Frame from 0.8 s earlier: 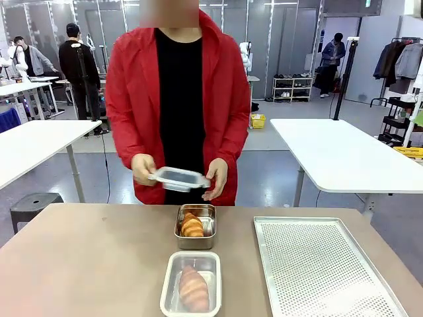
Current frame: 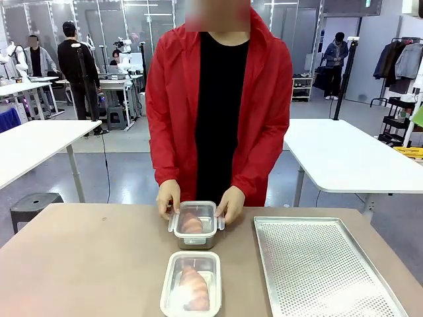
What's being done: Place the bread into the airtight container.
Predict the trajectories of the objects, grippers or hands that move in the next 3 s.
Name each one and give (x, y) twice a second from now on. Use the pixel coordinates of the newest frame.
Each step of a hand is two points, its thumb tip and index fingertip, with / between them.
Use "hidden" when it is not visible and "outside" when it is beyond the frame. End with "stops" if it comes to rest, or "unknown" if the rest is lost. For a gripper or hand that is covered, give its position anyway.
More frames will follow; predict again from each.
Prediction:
human hand on the left: (177, 212)/(167, 219) (180, 213)/(173, 221) (179, 215)/(174, 223) (184, 219)/(181, 231) (192, 225)/(192, 244) (185, 221)/(183, 236) (160, 207)/(155, 216)
human hand on the right: (217, 215)/(226, 223) (215, 215)/(219, 228) (216, 217)/(217, 227) (208, 212)/(208, 222) (194, 206)/(194, 216) (192, 199)/(196, 211) (220, 184)/(226, 194)

